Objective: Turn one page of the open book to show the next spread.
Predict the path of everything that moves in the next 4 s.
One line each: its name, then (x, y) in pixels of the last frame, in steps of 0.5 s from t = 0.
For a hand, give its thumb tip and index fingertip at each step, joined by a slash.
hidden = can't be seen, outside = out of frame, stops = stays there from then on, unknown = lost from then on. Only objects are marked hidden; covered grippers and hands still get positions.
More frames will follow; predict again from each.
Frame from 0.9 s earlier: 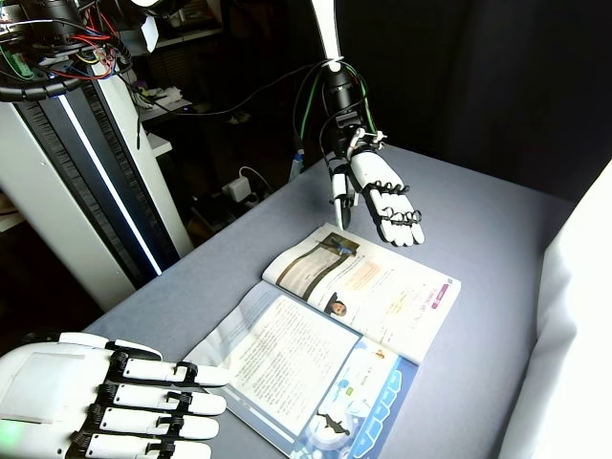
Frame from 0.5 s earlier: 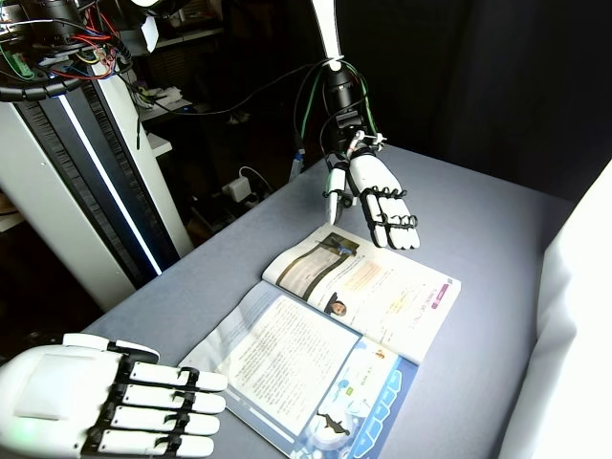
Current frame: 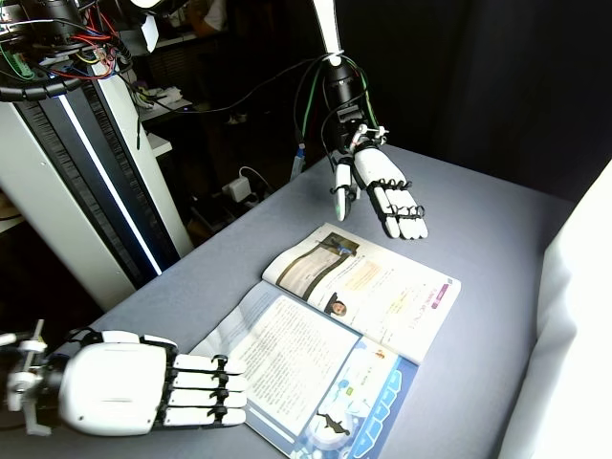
printed book page: (305, 377) (313, 372) (329, 348) (349, 312) (361, 291) stops
left white robot hand: (175, 347)/(245, 366) (182, 342)/(252, 364) (211, 310)/(275, 323) (253, 259)/(309, 257) (271, 219)/(324, 205) (255, 195)/(309, 172) (235, 188)/(291, 162) (203, 247)/(267, 243) (178, 294)/(247, 308)
right white robot hand: (341, 219)/(395, 236) (345, 214)/(401, 227) (346, 213)/(401, 227) (344, 214)/(398, 231) (344, 215)/(396, 233) (345, 213)/(396, 231) (344, 211)/(398, 227) (339, 202)/(401, 212) (336, 195)/(404, 201)

